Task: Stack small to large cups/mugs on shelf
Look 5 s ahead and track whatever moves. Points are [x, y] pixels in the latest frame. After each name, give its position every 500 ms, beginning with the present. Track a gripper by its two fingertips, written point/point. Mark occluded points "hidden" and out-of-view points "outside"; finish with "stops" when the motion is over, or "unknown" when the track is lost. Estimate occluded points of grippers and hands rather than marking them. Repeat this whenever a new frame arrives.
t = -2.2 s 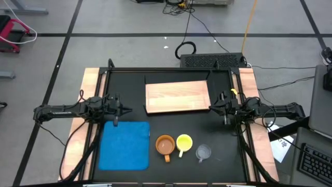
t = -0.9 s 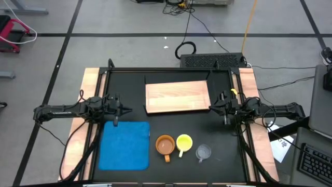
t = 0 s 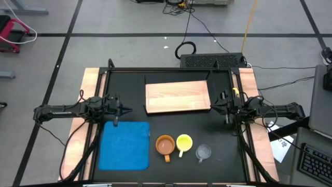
right gripper: [210, 105]/[210, 106] [211, 106]/[211, 107] [208, 106]/[208, 107] [205, 107]/[205, 108] [198, 107]/[198, 108] [198, 111]/[198, 112] [189, 119]/[189, 120] [177, 124]/[177, 125] [169, 127]/[170, 128] [168, 131]/[169, 132] [167, 134]/[169, 135]

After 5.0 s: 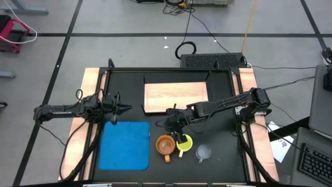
brown mug: [165, 146] [165, 146] [165, 146] [165, 146] [165, 146] [165, 146] [165, 146] [166, 147] [168, 150] [166, 143] [165, 132]
right gripper: [167, 134]/[169, 135] [166, 138]/[171, 140] [166, 142]/[172, 144] [166, 140]/[173, 143] [167, 139]/[174, 142] [167, 139]/[174, 142] [167, 139]/[174, 143] [169, 141]/[174, 143] [172, 143]/[174, 143] [170, 136]/[173, 136] [169, 126]/[171, 126]

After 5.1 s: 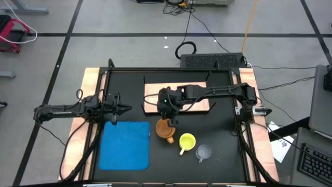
brown mug: [165, 129] [164, 117] [164, 105] [164, 98] stops
right gripper: [169, 123]/[171, 123] [168, 110]/[170, 109] [168, 99]/[170, 98] [168, 93]/[170, 92] stops

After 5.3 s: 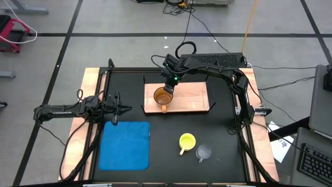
right gripper: [167, 92]/[169, 91] [165, 91]/[170, 92] [163, 90]/[171, 94] [163, 90]/[171, 94] [163, 89]/[171, 92] [166, 85]/[174, 89] [171, 80]/[178, 84] [179, 81]/[185, 84] [187, 82]/[191, 84] [197, 84]/[199, 86] [213, 93]/[213, 95]

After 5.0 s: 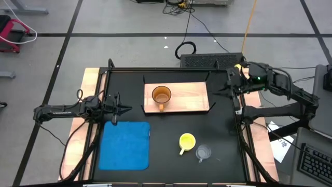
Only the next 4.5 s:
left gripper: [132, 108]/[132, 109] [132, 108]/[132, 109] [132, 109]/[132, 110] [132, 108]/[132, 109] [132, 108]/[132, 109] [131, 107]/[131, 108] [132, 107]/[132, 108] [141, 108]/[141, 110] [151, 109]/[151, 111] [161, 110]/[161, 112]
right gripper: [213, 93]/[213, 95] [213, 100]/[213, 102] [212, 108]/[212, 109] [210, 111]/[210, 112] [208, 114]/[208, 115] stops

